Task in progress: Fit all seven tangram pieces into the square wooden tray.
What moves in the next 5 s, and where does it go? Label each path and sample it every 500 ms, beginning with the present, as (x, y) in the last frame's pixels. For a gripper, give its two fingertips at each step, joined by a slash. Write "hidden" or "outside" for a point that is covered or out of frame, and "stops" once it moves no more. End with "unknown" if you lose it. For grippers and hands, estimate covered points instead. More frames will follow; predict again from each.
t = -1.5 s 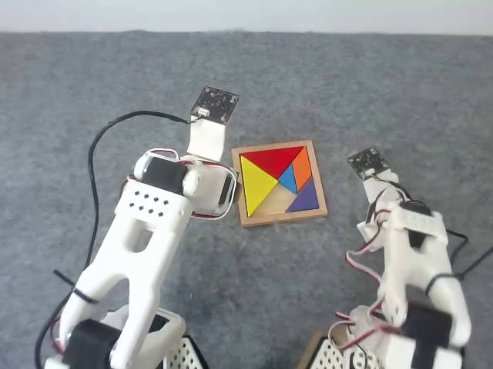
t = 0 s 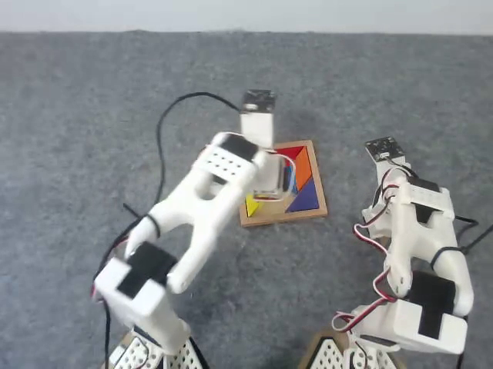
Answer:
green square piece: hidden hidden hidden (287, 201) (286, 200) (284, 200) (272, 198) (273, 200) (279, 197) (287, 197) (293, 199)
left gripper: (248, 192)/(272, 193) (262, 191)/(285, 199) (270, 190)/(293, 203) (274, 191)/(299, 206) (272, 190)/(299, 205) (267, 188)/(293, 201) (247, 186)/(274, 198) (230, 191)/(257, 204) (241, 190)/(259, 199) (253, 188)/(265, 194) (237, 182)/(248, 187)

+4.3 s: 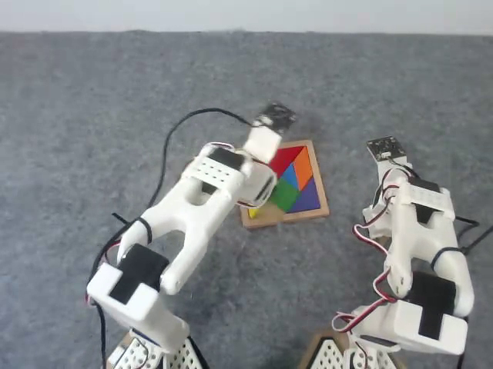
small tan triangle piece: (383, 235) (383, 235) (381, 234) hidden hidden hidden hidden hidden hidden (280, 215) (280, 215)
left gripper: (248, 190)/(260, 196) (261, 184)/(271, 190) (202, 179)/(213, 183) (175, 196)/(187, 199) (148, 212)/(160, 216) stops
right gripper: (374, 234)/(391, 229) (374, 234)/(391, 229) (372, 232)/(388, 227) (329, 233)/(336, 222) (287, 233)/(284, 217) (285, 227)/(281, 212) (285, 223)/(279, 209) (283, 221)/(280, 205) (280, 218)/(284, 203) (280, 216)/(290, 203) (279, 214)/(289, 201)

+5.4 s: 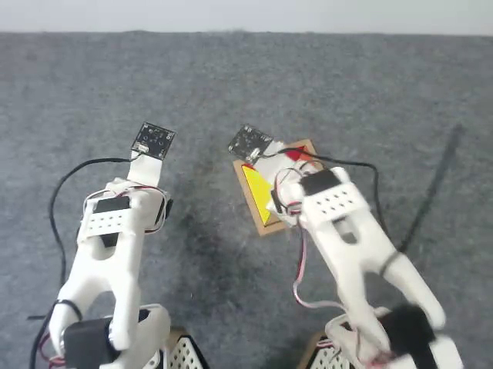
left gripper: (147, 211)/(159, 215) (142, 213)/(154, 216) (136, 218)/(147, 222) (136, 232)/(147, 236) (137, 240)/(147, 244) stops
right gripper: (278, 213)/(288, 199) (331, 194)/(346, 187) (348, 199)/(361, 198) (353, 221)/(363, 221) (345, 230)/(353, 228) (339, 245)/(346, 243) (335, 255)/(343, 253) stops

